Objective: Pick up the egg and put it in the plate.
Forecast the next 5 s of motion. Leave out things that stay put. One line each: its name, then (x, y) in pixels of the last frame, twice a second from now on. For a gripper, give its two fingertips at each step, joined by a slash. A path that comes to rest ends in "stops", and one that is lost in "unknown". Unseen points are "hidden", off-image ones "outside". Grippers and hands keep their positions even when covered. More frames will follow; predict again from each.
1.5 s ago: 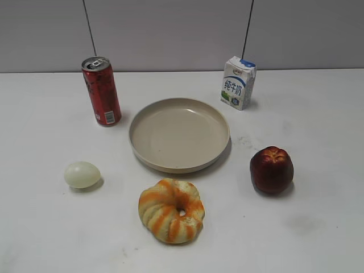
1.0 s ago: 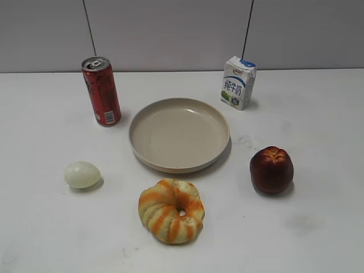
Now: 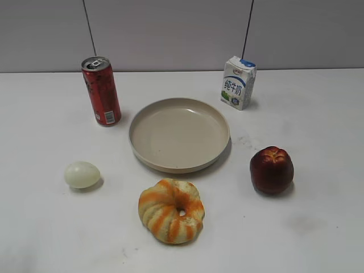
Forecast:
pale egg: (82, 175) (82, 175) (82, 175) (83, 176) (107, 137) (130, 128) (152, 133) (173, 139) (176, 140) stops
robot's left gripper: outside (25, 123)/(49, 144) (76, 161)/(95, 182) (83, 175)/(96, 190) (96, 149)/(113, 159) (165, 101)/(184, 109) (172, 140)/(190, 149) (167, 131)/(191, 146) (126, 87)/(153, 105) (35, 99)/(63, 120) outside

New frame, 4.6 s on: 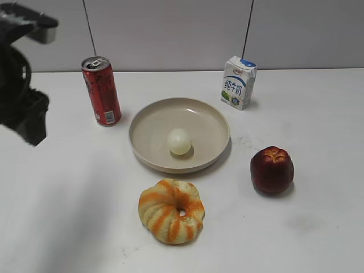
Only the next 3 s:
robot's left gripper: (9, 121)/(38, 141) outside outside stops

